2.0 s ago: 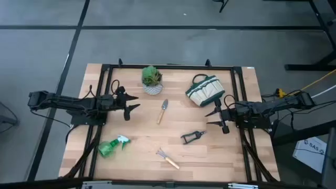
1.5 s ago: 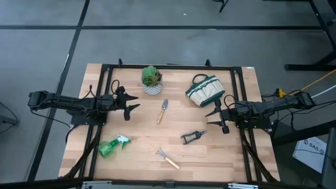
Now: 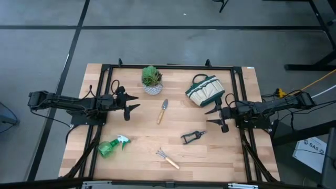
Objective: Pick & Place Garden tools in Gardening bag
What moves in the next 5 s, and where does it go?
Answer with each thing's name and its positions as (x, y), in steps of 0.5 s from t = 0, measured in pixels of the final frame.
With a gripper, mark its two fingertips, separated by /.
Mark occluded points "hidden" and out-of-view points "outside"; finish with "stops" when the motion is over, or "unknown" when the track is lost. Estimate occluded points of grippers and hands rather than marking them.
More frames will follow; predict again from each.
robot's right gripper: (206, 120)/(205, 114) (211, 126)/(208, 120) (210, 123)/(207, 117) (199, 120)/(198, 114) (195, 127)/(193, 121) (198, 138)/(195, 133) (199, 142)/(196, 136) (188, 117)/(189, 111) (193, 98)/(195, 93) (194, 102)/(196, 98) (196, 97)/(199, 93)

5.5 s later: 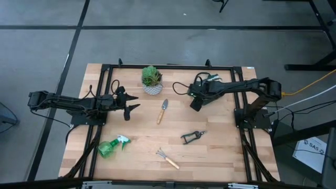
green and white gardening bag: (207, 89) (209, 88) (202, 87) (188, 87) (180, 88) (174, 89) (175, 88) (175, 89) stops
robot's right gripper: (197, 99)/(200, 95) (199, 100)/(200, 98) (193, 99)/(193, 99) (185, 103)/(185, 103) (181, 100)/(181, 100) (175, 99)/(175, 99) (175, 102)/(176, 101) (176, 106)/(178, 102) (173, 108)/(175, 102) (164, 90)/(168, 85) (164, 82)/(168, 78)

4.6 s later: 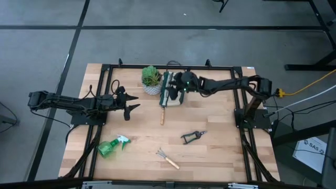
green and white gardening bag: (172, 89) (172, 89) (172, 89) (172, 89) (172, 88) (168, 92) (163, 105) (163, 118) (162, 128) (157, 122) (156, 116)
robot's left gripper: (139, 98)/(140, 104) (139, 98)/(140, 104) (139, 98)/(140, 104) (139, 98)/(140, 104) (139, 98)/(140, 104) (139, 98)/(140, 104) (139, 98)/(140, 104) (139, 98)/(140, 104) (140, 95)/(141, 100) (142, 101)/(142, 107) (152, 110)/(152, 116)
robot's right gripper: (165, 87)/(169, 83) (165, 81)/(169, 77) (163, 80)/(166, 77) (163, 80)/(164, 79) (162, 78)/(162, 78) (165, 81)/(165, 81) (169, 99)/(169, 99) (172, 121)/(172, 120) (169, 122)/(169, 122) (161, 115)/(161, 115) (158, 107)/(158, 107)

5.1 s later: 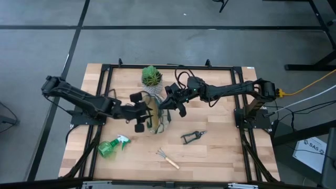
green and white gardening bag: (156, 114) (153, 114) (150, 113) (149, 113) (151, 112) (155, 110) stops
robot's left gripper: (152, 110)/(153, 115) (153, 114)/(153, 117) (140, 112)/(140, 112) (132, 115)/(132, 115) (134, 115)/(134, 115) (135, 115)/(136, 115) (136, 115)/(136, 115) (136, 114)/(136, 114) (143, 116)/(143, 116) (151, 119)/(151, 120) (155, 121)/(154, 128)
robot's right gripper: (158, 108)/(158, 108) (159, 109)/(158, 109) (156, 107)/(156, 106) (153, 107)/(153, 107) (157, 107)/(157, 107) (165, 103)/(164, 102) (169, 101)/(168, 99) (176, 101)/(176, 98) (182, 104)/(182, 100) (189, 106)/(189, 102) (190, 112)/(189, 107)

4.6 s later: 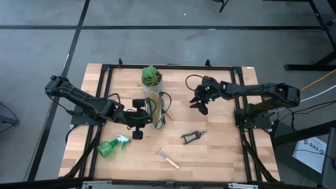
green and white gardening bag: (155, 110) (155, 110) (155, 110) (151, 109) (146, 108) (141, 108) stops
robot's left gripper: (152, 119)/(152, 121) (155, 122)/(154, 129) (155, 125)/(155, 128) (148, 125)/(148, 125) (141, 122)/(141, 122) (141, 122)/(141, 125) (138, 109)/(138, 113) (133, 106)/(133, 110) stops
robot's right gripper: (190, 107)/(190, 103) (189, 112)/(189, 108) (188, 112)/(188, 107) (188, 112)/(188, 107) (188, 112)/(188, 107) (188, 112)/(188, 108) (189, 112)/(188, 108) (189, 113)/(189, 108) (189, 113)/(188, 108) (189, 113)/(188, 108) (185, 113)/(185, 108)

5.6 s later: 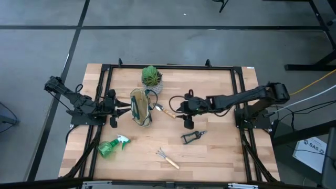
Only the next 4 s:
robot's right gripper: (176, 116)/(177, 111) (174, 120)/(174, 115) (173, 119)/(174, 114) (172, 117)/(173, 112) (171, 116)/(172, 111) (169, 116)/(170, 111) (168, 113)/(169, 108) (169, 115)/(170, 110) (169, 114)/(170, 112)

